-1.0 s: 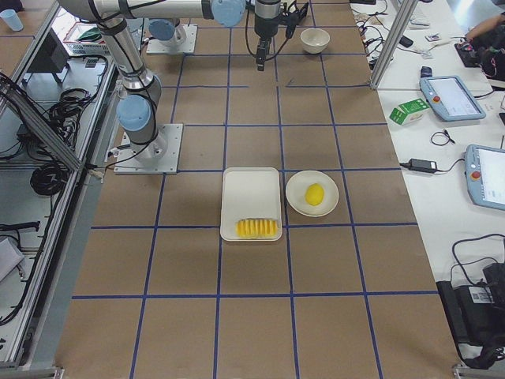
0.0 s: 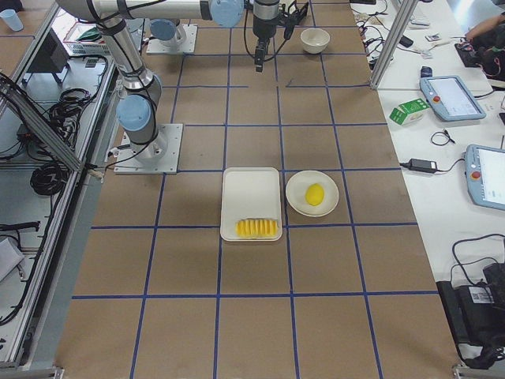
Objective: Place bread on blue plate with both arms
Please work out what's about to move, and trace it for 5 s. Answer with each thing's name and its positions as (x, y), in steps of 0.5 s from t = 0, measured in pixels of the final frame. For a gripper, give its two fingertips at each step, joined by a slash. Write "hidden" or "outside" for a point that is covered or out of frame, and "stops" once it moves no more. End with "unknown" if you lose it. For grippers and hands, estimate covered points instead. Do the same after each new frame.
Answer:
yellow ridged bread: (257, 228) (257, 228) (257, 228) (257, 228) (257, 228) (257, 228) (257, 228) (256, 228) (255, 221) (257, 198) (264, 165)
right gripper: (259, 72)/(259, 68) (264, 99)/(264, 94) (269, 126)/(269, 120) (270, 161)/(270, 154) (270, 198)/(270, 190) (270, 235)/(270, 227) (267, 235)/(267, 227) (265, 235)/(265, 227) (263, 227)/(263, 219) (264, 203)/(264, 196) (270, 168)/(270, 162)

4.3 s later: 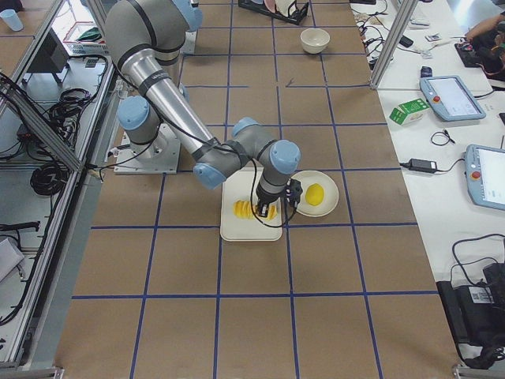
yellow ridged bread: (255, 210) (262, 176) (268, 143) (275, 109) (275, 95) (275, 82) (274, 71) (273, 72) (269, 76) (265, 79) (264, 81)
right gripper: (262, 216)/(262, 208) (268, 181)/(268, 174) (273, 146)/(273, 140) (279, 111)/(279, 106) (279, 96)/(279, 92) (278, 84)/(278, 79) (278, 73)/(278, 69) (276, 74)/(276, 70) (272, 77)/(272, 73) (269, 81)/(269, 77) (268, 84)/(268, 79)

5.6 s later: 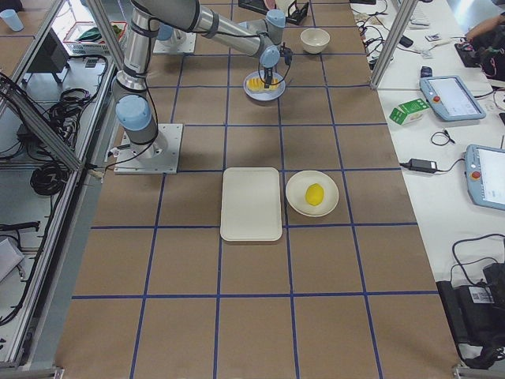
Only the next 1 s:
right gripper: (267, 88)/(267, 81) (270, 83)/(270, 77) (274, 80)/(274, 75)

